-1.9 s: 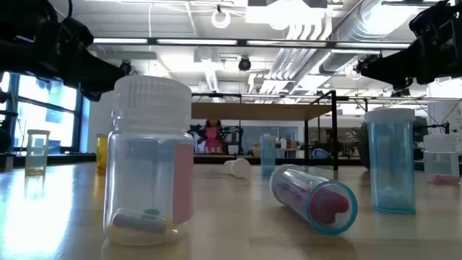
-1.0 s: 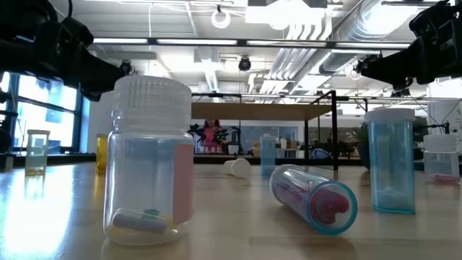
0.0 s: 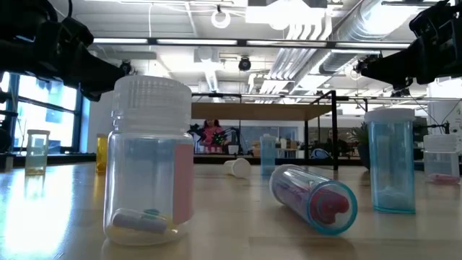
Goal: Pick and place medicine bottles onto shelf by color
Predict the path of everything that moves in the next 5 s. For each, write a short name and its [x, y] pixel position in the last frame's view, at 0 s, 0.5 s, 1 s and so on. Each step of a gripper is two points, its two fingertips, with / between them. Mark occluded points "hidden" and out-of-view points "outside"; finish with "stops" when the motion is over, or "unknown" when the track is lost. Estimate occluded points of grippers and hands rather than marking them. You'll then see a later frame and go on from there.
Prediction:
robot's left gripper: [130, 84]/[125, 75] [130, 84]/[125, 75] [130, 84]/[125, 75] [130, 84]/[125, 75] [130, 84]/[125, 75] [130, 84]/[125, 75] [131, 83]/[125, 74] [130, 85]/[124, 76] [130, 89]/[123, 80] [134, 75]/[130, 65] [130, 78]/[127, 66]

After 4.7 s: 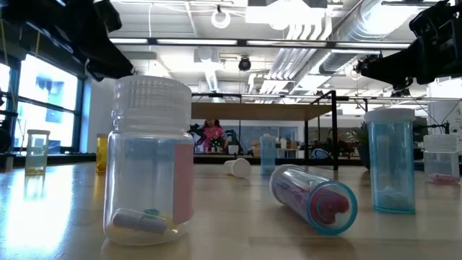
amber pill bottle: [104, 154] [104, 154] [104, 154] [104, 154] [104, 154] [104, 152] [105, 144] hidden [191, 64] [190, 81] [190, 95]
robot's left gripper: [135, 79]/[132, 69] [119, 83]/[113, 72] [110, 106]/[100, 104] [108, 130]/[102, 132] [109, 138]/[103, 141] [107, 139]/[104, 141] [111, 131]/[108, 131] [172, 67]/[171, 64] [189, 54]/[192, 52] [186, 81]/[190, 80] [187, 91]/[190, 91]

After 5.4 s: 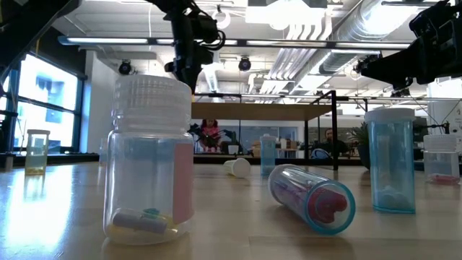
robot's left gripper: [187, 94]/[191, 94] [188, 94]/[191, 94] [188, 94]/[192, 93] [190, 80]/[195, 79] [196, 52]/[200, 49] [201, 43]/[203, 38] [192, 51]/[192, 46] [191, 73]/[191, 67] [180, 77]/[177, 70] [169, 87]/[164, 80] [160, 111]/[156, 103]

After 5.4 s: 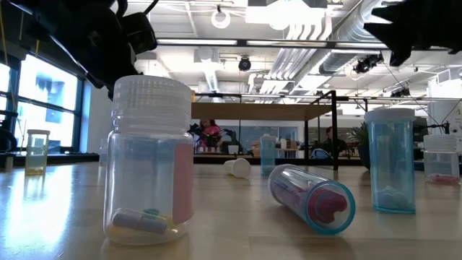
light blue pill bottle: [268, 157] [268, 157] [268, 157] [268, 157] [268, 157] [268, 157] [268, 157] [265, 142] [269, 58] [287, 51] [294, 77]
robot's left gripper: [158, 113]/[153, 105] [165, 105]/[160, 96] stops
robot's right gripper: [371, 11]/[364, 24] outside/[344, 12] [318, 41]/[314, 51] [290, 92]/[289, 99] [271, 122]/[273, 125] [263, 140]/[266, 141] [263, 141]/[264, 142] [260, 125]/[261, 126] [270, 45]/[272, 49] [284, 42]/[288, 45] [290, 70]/[294, 72]

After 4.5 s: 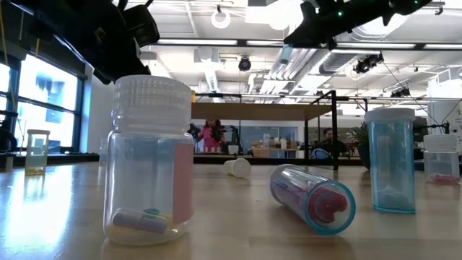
light blue pill bottle: [287, 51] [294, 77] [292, 96] [295, 100] stops
robot's left gripper: [166, 105]/[162, 97] [167, 105]/[163, 97] [167, 105]/[164, 97] [167, 105]/[164, 97] [167, 105]/[164, 97] [167, 105]/[163, 98] [169, 106]/[166, 99] [120, 107]/[111, 100] [56, 109]/[37, 105] [25, 103]/[11, 102] [21, 117]/[15, 119]
robot's right gripper: [284, 42]/[288, 45] [290, 70]/[294, 72] [288, 91]/[293, 92] [290, 94]/[295, 95] [289, 93]/[295, 95] [291, 80]/[298, 82] [300, 64]/[306, 67] [303, 58]/[308, 62] [305, 63]/[311, 66] stops

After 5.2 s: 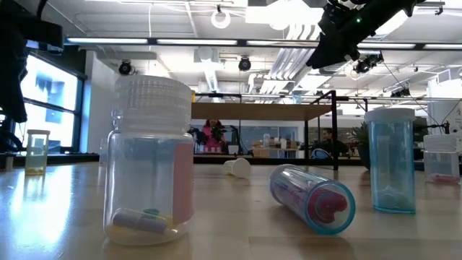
clear yellowish pill bottle: [37, 152] [37, 152] [37, 152] [37, 152] [71, 125] [113, 90] [155, 55] [178, 59] [195, 72] [213, 85] [217, 95]
robot's left gripper: [23, 120]/[22, 120] [36, 125]/[45, 125] [36, 133]/[44, 135] [36, 136]/[42, 138] [34, 137]/[37, 138] [76, 103]/[76, 101] [153, 48]/[155, 43] [184, 40]/[188, 37] [205, 59]/[209, 58] [213, 79]/[217, 78] [213, 90]/[217, 89]

